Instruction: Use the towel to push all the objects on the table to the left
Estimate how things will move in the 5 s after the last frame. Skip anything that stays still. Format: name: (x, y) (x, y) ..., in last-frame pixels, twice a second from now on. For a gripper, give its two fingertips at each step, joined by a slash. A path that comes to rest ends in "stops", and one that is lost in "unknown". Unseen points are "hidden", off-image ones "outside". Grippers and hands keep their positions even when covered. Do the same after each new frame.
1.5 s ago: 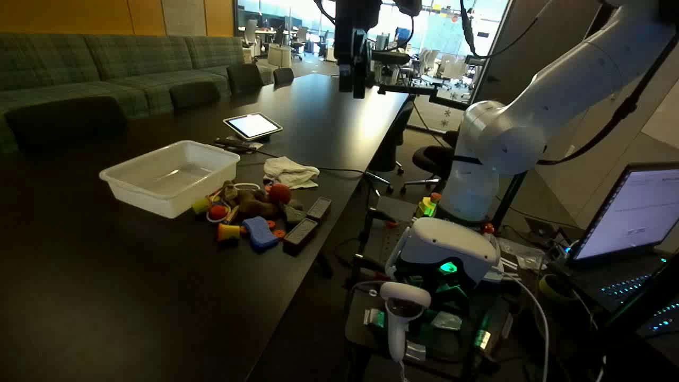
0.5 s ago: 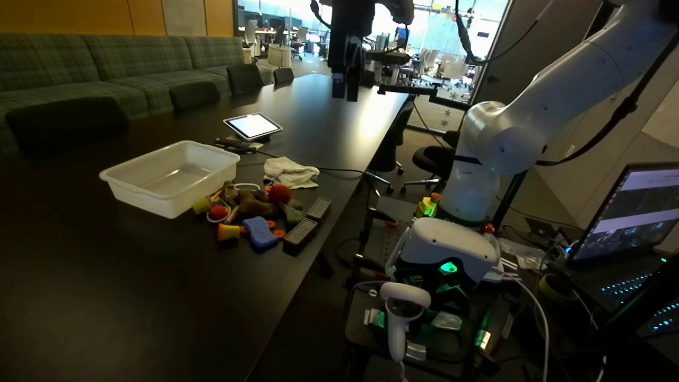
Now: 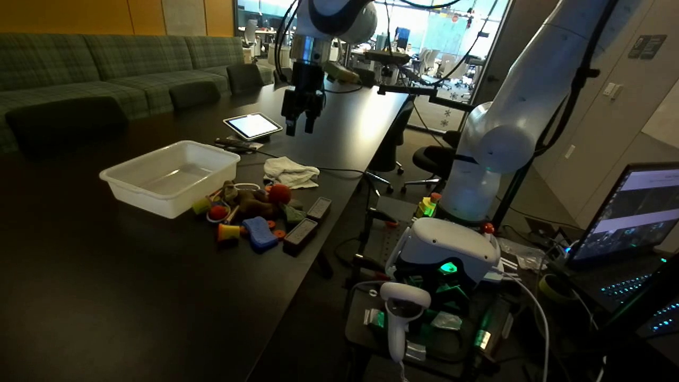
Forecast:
white towel: (291, 173) (291, 173) (291, 173) (291, 173) (291, 174) (293, 175) (302, 174) (325, 176) (345, 183) (343, 193) (334, 211)
grey eraser block: (300, 236) (300, 236) (300, 236) (300, 236) (300, 236) (300, 236) (300, 236) (300, 236) (300, 236) (299, 237) (283, 257)
grey eraser block: (318, 210) (318, 210) (318, 210) (318, 210) (318, 210) (318, 210) (318, 210) (318, 210) (318, 210) (318, 211) (306, 229)
gripper: (308, 132)/(292, 135) (292, 154)/(274, 159) (292, 159)/(274, 164) (295, 166)/(277, 170) (299, 175)/(281, 179) (297, 179)/(285, 181) (304, 180)/(298, 182) (331, 178)/(329, 180) (354, 185)/(353, 187) (353, 196)/(352, 198) (341, 213)/(339, 214)

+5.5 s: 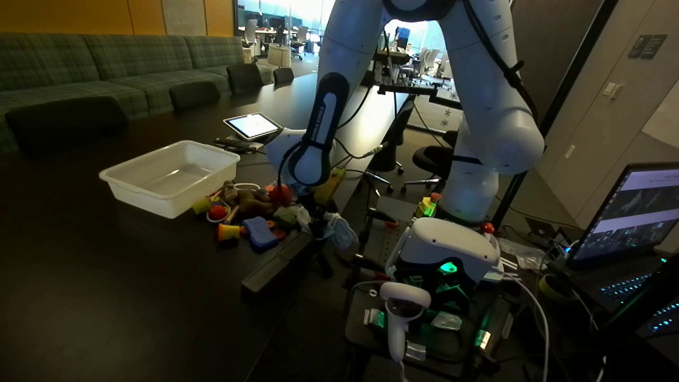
white towel: (327, 226) (303, 261) (276, 298) (238, 259) (249, 188) (270, 188) (290, 188) (304, 192) (305, 204) (280, 220) (249, 247)
grey eraser block: (264, 278) (210, 330) (160, 363) stops
grey eraser block: (296, 248) (263, 296) (236, 340) stops
blue sponge: (260, 233) (250, 241) (250, 241) hidden (250, 241) (250, 241) (250, 241) (250, 241) (243, 246) (205, 269) (149, 309)
green plush vegetable: (287, 216) hidden hidden (286, 220) (286, 220) (286, 220) (286, 220) (286, 220) (277, 227) (244, 243) (200, 275)
red plush fruit: (280, 194) hidden hidden hidden (281, 195) (282, 196) (282, 196) (282, 198) (276, 204) (248, 218) (211, 246)
yellow tub with orange lid: (228, 232) (228, 231) (228, 230) (228, 230) (228, 230) (228, 230) (228, 230) (228, 230) (227, 231) (216, 239) (179, 254)
brown plush animal: (250, 205) (248, 205) hidden hidden (248, 206) (248, 206) (248, 206) (248, 206) (244, 207) (225, 210) (201, 223)
red ball with white string: (216, 213) (216, 213) (216, 213) (216, 213) (216, 213) (216, 213) (216, 213) (216, 213) (214, 212) (199, 213) (186, 214)
orange disc: (279, 235) (258, 252) (248, 259) hidden (249, 259) (249, 259) (249, 259) (249, 259) (249, 259) (249, 259) (247, 265)
orange disc: (244, 229) (245, 228) hidden hidden (245, 228) (245, 228) (245, 228) (245, 228) (245, 228) hidden (198, 247)
gripper: (333, 228)/(332, 230) (311, 264)/(310, 266) (285, 300)/(284, 303) (242, 257)/(241, 259) (255, 180)/(253, 181) (286, 155)/(284, 156) (301, 170)/(300, 171) (307, 191)/(306, 192) (309, 203)/(308, 205) (278, 219)/(277, 221) (250, 248)/(249, 249)

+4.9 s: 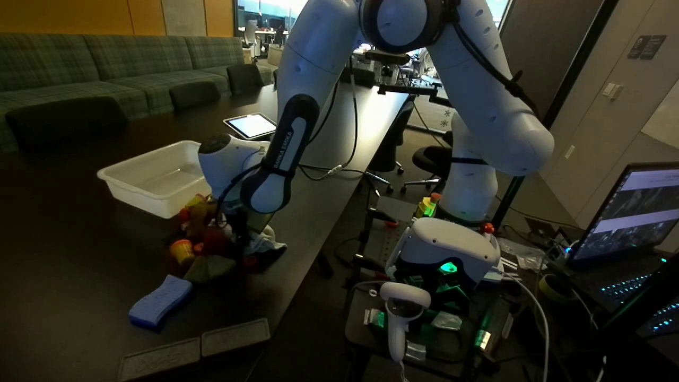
white towel: (254, 242) (222, 278) (196, 296) (216, 243) (239, 193) (282, 164) (279, 172) (274, 180) (259, 188) (243, 199) (223, 218)
blue sponge: (160, 301) (88, 354) (59, 374) stops
green plush vegetable: (209, 268) (143, 312) (94, 337) stops
red plush fruit: (217, 241) (171, 277) (134, 306) (140, 301) (145, 297) stops
yellow tub with orange lid: (182, 253) (151, 264) (113, 289) (105, 298) (99, 306) stops
brown plush animal: (203, 221) (191, 232) hidden hidden (196, 233) (196, 233) (196, 233) (196, 233) (198, 233) (196, 237) (187, 248)
yellow tub with purple lid: (195, 203) hidden hidden hidden (195, 204) (195, 204) (195, 204) (195, 204) (195, 204) (191, 206) (179, 214)
red ball with white string: (186, 214) hidden hidden hidden (187, 215) (187, 215) (187, 215) (187, 215) (187, 215) (184, 217) (175, 224)
orange disc: (249, 260) (232, 300) (216, 329) stops
orange disc: (198, 247) hidden hidden hidden (176, 258) (176, 258) (176, 258) (176, 258) (176, 258) (176, 258) hidden
orange disc: hidden hidden (269, 189) (269, 189) (269, 189) (269, 189) (269, 189) (269, 189) (263, 198) (258, 207) (257, 215)
orange disc: hidden hidden hidden hidden hidden (257, 194) (257, 194) (257, 194) (252, 202) (248, 213) (246, 230)
gripper: (254, 243)/(253, 245) (224, 285)/(222, 287) (188, 305)/(186, 307) (192, 248)/(190, 249) (248, 188)/(246, 189) (286, 159)/(284, 159) (279, 165)/(278, 166) (273, 180)/(272, 181) (257, 187)/(256, 188) (239, 199)/(238, 200) (220, 219)/(218, 219)

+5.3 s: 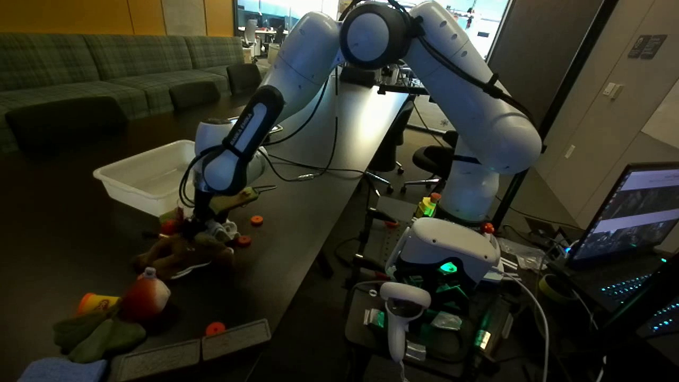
white towel: (212, 228) (190, 272) (170, 290) (189, 228) (247, 191) (280, 193) (261, 227) (241, 261) (228, 276) (232, 242) (236, 207)
grey eraser block: (156, 364) (160, 365) (168, 374) stops
green plush vegetable: (99, 335) (70, 364) hidden hidden hidden hidden hidden hidden hidden hidden hidden
red plush fruit: (145, 297) (121, 324) (91, 360) stops
yellow tub with orange lid: (99, 306) (78, 327) (37, 365) stops
brown plush animal: (182, 254) (145, 293) (123, 322) stops
yellow tub with purple lid: (172, 218) (141, 230) hidden hidden (152, 228) (172, 227) (170, 228) (169, 229) (166, 229) (162, 229) (157, 229)
red ball with white string: (170, 227) (145, 248) hidden (143, 251) stops
orange disc: hidden (92, 303) (64, 330) stops
orange disc: (257, 220) (257, 220) (257, 220) (257, 220) (257, 220) (255, 221) (228, 248) (202, 275) (182, 296) (179, 301) (176, 305)
orange disc: (244, 240) (245, 245) (245, 245) (245, 245) (245, 245) (244, 246) (226, 267) (209, 287) (196, 302) stops
gripper: (207, 237)/(205, 238) (182, 284)/(180, 286) (164, 299)/(162, 300) (187, 223)/(185, 224) (251, 183)/(249, 184) (283, 189)/(282, 190) (274, 221)/(273, 222) (249, 257)/(248, 259) (225, 297)/(224, 299) (219, 257)/(217, 259) (237, 201)/(236, 202)

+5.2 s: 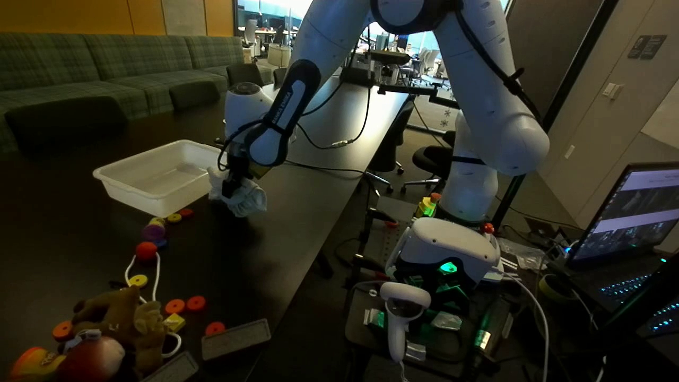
white towel: (238, 193) (226, 199) (207, 210) (176, 222) (146, 243) (111, 260) (81, 211) (106, 147) (150, 136) (200, 166) (220, 187)
yellow tub with purple lid: (155, 229) (165, 229) (158, 231) (155, 232) hidden hidden (126, 240) stops
red ball with white string: (146, 251) (146, 251) (146, 251) (145, 252) (117, 264) hidden (98, 272) stops
gripper: (239, 192)/(238, 193) (225, 198)/(224, 199) (208, 211)/(207, 212) (181, 226)/(180, 227) (152, 250)/(151, 251) (119, 280)/(117, 281) (73, 229)/(71, 231) (99, 135)/(97, 135) (150, 129)/(148, 129) (197, 166)/(196, 167) (225, 185)/(224, 186)

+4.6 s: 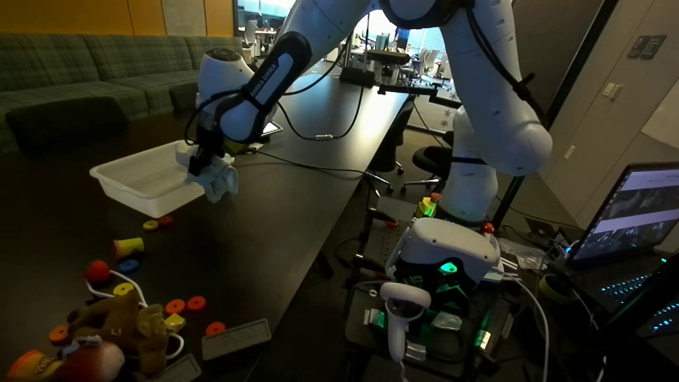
white towel: (210, 173) (222, 191) (214, 206) (202, 211) (190, 220) (178, 229) (165, 237) (142, 238) (122, 222) (111, 180) (130, 134)
yellow tub with purple lid: (128, 247) (126, 242) (128, 247) (127, 243) (126, 242) (125, 243) (122, 244) (106, 251) (99, 254) stops
gripper: (207, 170)/(206, 171) (224, 189)/(223, 190) (213, 208)/(212, 209) (199, 216)/(198, 217) (190, 219)/(189, 219) (178, 229)/(176, 230) (162, 244)/(160, 244) (147, 249)/(145, 250) (117, 230)/(115, 231) (112, 178)/(110, 178) (131, 125)/(129, 126)

